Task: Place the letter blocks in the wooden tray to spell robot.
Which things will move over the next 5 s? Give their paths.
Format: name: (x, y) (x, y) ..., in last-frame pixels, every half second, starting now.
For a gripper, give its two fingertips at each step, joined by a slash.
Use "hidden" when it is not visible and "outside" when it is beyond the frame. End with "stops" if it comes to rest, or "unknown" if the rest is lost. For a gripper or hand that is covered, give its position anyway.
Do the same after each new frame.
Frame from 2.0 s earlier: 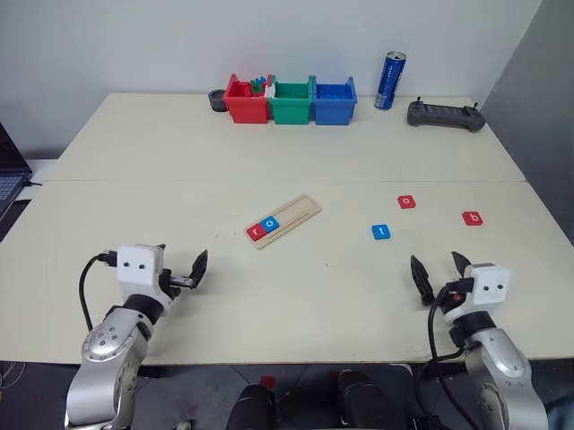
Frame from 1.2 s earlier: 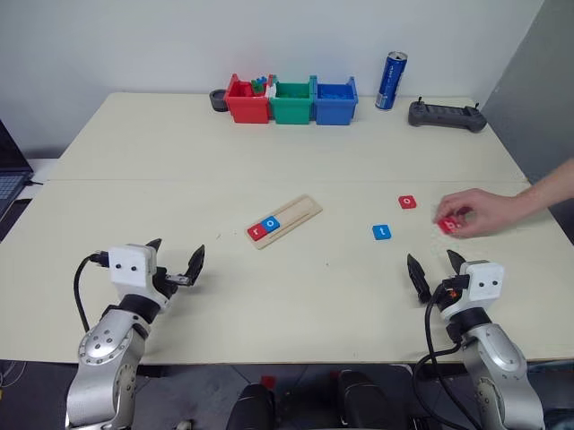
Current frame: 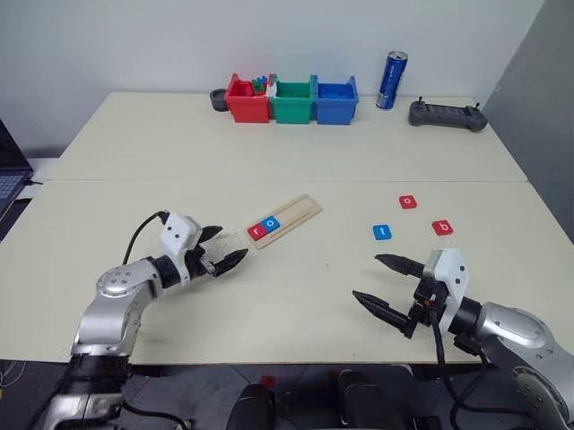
wooden tray: (283, 221) (283, 221) (283, 221) (293, 250) (303, 289) stops
red letter r block: (257, 232) (257, 232) (257, 232) (261, 255) (267, 285) (269, 284) stops
blue letter o block: (270, 224) (270, 224) (271, 224) (277, 250) (286, 285) stops
left gripper: (222, 228)/(248, 249) (237, 225)/(259, 247) (251, 222)/(270, 244) (262, 242)/(271, 271) (274, 270)/(271, 307) (269, 262)/(267, 303) (250, 251)/(254, 292) (247, 255)/(251, 299) (248, 251)/(252, 297) (245, 256)/(250, 303) (243, 262)/(249, 309)
right gripper: (352, 291)/(375, 257) (344, 293)/(365, 256) (335, 295)/(355, 255) (341, 307)/(360, 264) (355, 325)/(371, 281) (365, 305)/(385, 267) (389, 253)/(421, 228) (425, 228)/(461, 222) (428, 230)/(463, 223) (427, 233)/(460, 222) (425, 237)/(458, 224)

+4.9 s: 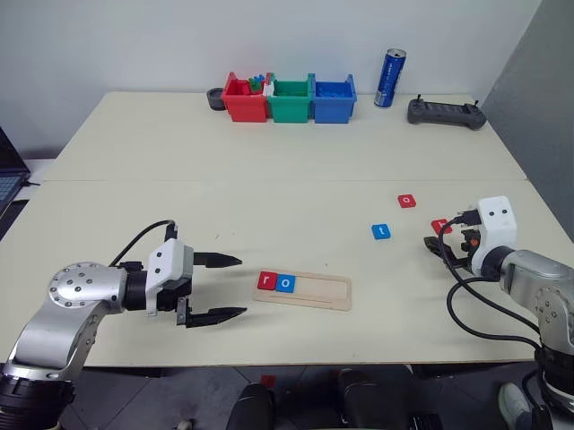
red letter b block: (441, 228) (441, 228) (438, 228) (410, 257) (396, 270) (395, 271) (395, 271) (377, 271) (314, 282) (310, 284) (307, 286)
left gripper: (242, 262)/(248, 309) (248, 261)/(254, 307) (249, 261)/(254, 307) (247, 262)/(251, 308) (251, 259)/(255, 305) (255, 259)/(258, 305) (255, 262)/(258, 308) (244, 268)/(248, 312) stops
right gripper: (424, 238)/(458, 225) (428, 230)/(457, 222) (427, 230)/(449, 225) (401, 259)/(420, 254) (380, 256)/(413, 254) (377, 277)/(398, 250) (386, 289)/(393, 255) (375, 280)/(378, 261) (310, 291)/(315, 271) (306, 295)/(310, 272) (303, 299)/(306, 272)

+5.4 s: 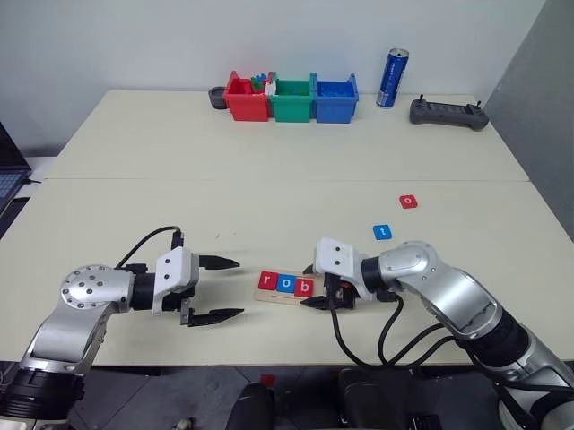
red letter o block: (407, 202) (407, 202) (407, 202) (406, 201) (403, 199) (396, 231) (389, 271) (387, 268) (387, 268) (382, 269) (345, 275)
left gripper: (240, 265)/(245, 310) (237, 267)/(241, 311) (238, 267)/(242, 312) (246, 258)/(252, 303) (255, 247)/(260, 292) (257, 250)/(262, 295) (257, 255)/(262, 300) (256, 254)/(261, 299) (256, 254)/(261, 299) (252, 258)/(257, 302) (246, 261)/(251, 305)
right gripper: (300, 303)/(302, 272) (296, 296)/(299, 288) (315, 272)/(320, 259) (369, 219)/(394, 206) (390, 204)/(413, 197) (387, 235)/(408, 230) (380, 275)/(401, 270) (377, 249)/(411, 247) (377, 270)/(397, 248) (377, 282)/(384, 257) (343, 285)/(347, 265)

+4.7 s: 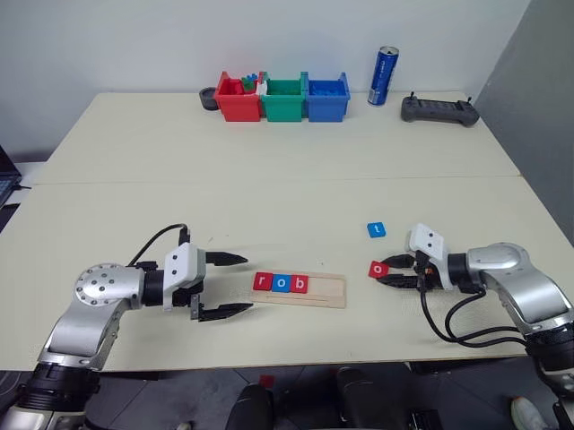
red letter o block: (378, 271) (323, 278) (319, 285) (320, 286) (320, 286) (319, 286) (315, 286) (311, 286) stops
blue letter t block: (377, 230) (377, 230) (377, 230) (377, 230) (377, 230) (377, 230) (377, 230) (377, 230) (378, 234) (384, 251) (377, 271)
left gripper: (248, 261)/(254, 305) (244, 262)/(249, 305) (254, 251)/(260, 295) (254, 251)/(260, 295) (248, 258)/(254, 301) (247, 258)/(253, 302) (247, 260)/(252, 304) (246, 263)/(252, 307) (247, 262)/(252, 306) (249, 261)/(254, 305) (259, 252)/(262, 297)
right gripper: (377, 279)/(381, 262) (321, 288)/(325, 267) (318, 296)/(321, 274) (318, 298)/(322, 271) (321, 299)/(325, 265) (335, 287)/(337, 281) (346, 269)/(357, 260) (357, 250)/(378, 239) (366, 240)/(389, 230) (375, 256)/(395, 248) (366, 260)/(396, 259)

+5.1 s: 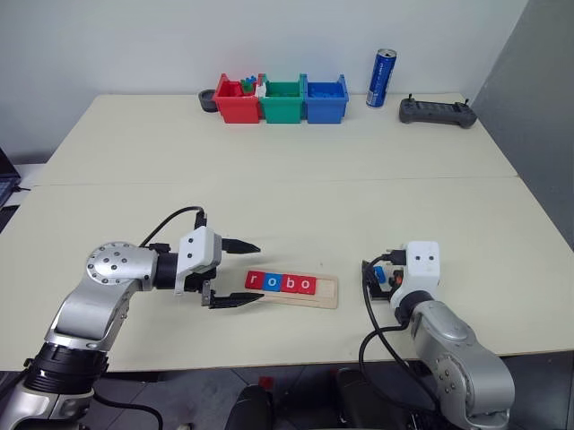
blue letter t block: (375, 275) (375, 275) (378, 276) (354, 279) (329, 286) (326, 289) stops
left gripper: (261, 250)/(265, 295) (263, 250)/(267, 295) (257, 255)/(261, 299) (257, 255)/(262, 300) (259, 254)/(263, 299) (254, 262)/(259, 306) (253, 262)/(258, 306) (254, 261)/(258, 305) (256, 260)/(261, 303) (262, 254)/(267, 298) (262, 255)/(268, 300)
right gripper: (363, 261)/(396, 261) (365, 288)/(379, 254) (369, 288)/(372, 263) (350, 290)/(352, 269) (324, 296)/(327, 276) (320, 299)/(325, 275) (317, 299)/(325, 262) (327, 307)/(328, 303) (320, 298)/(322, 293) (318, 289)/(319, 285) (320, 291)/(321, 287)

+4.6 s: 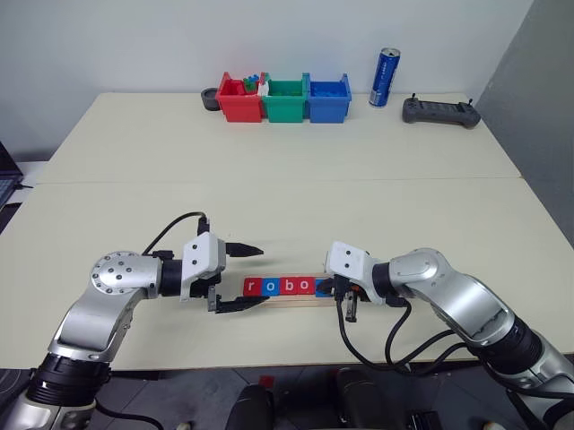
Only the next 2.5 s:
left gripper: (264, 253)/(270, 297) (261, 256)/(267, 300) (258, 259)/(264, 303) (253, 261)/(259, 305) (244, 261)/(252, 303) (235, 260)/(245, 301)
right gripper: (317, 288)/(318, 285) (320, 291)/(322, 287) (324, 294)/(325, 289) (327, 295)/(328, 287) (330, 296)/(332, 278) (334, 297)/(336, 270)

